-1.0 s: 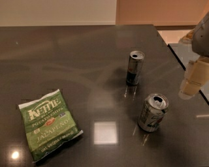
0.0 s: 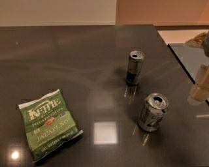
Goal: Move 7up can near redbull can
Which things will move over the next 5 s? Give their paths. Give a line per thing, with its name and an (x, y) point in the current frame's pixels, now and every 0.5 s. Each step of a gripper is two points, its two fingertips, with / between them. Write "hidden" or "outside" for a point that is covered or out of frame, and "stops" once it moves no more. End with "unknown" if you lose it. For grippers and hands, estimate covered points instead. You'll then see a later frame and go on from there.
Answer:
silver 7up can: (153, 113) (153, 113) (153, 113) (153, 113) (152, 113) (152, 113) (152, 113) (153, 109) (155, 97) (155, 82) (154, 79)
robot gripper: (185, 44)/(191, 103) (180, 57)/(194, 121) (168, 69)/(186, 133) (159, 79)/(176, 138) (153, 86)/(166, 132) (147, 93)/(156, 127) (146, 96)/(151, 123) (147, 92)/(151, 117) (151, 82)/(152, 104) (153, 68)/(151, 88) (153, 65)/(150, 83)

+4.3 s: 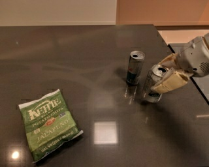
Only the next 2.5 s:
silver 7up can: (155, 83) (154, 80) (153, 77) (152, 75) (151, 76) (152, 78)
robot gripper: (153, 69)/(152, 89) (153, 66)/(150, 85) (152, 63)/(149, 80) (151, 62)/(148, 77) (153, 57)/(150, 84) (155, 53)/(153, 90)

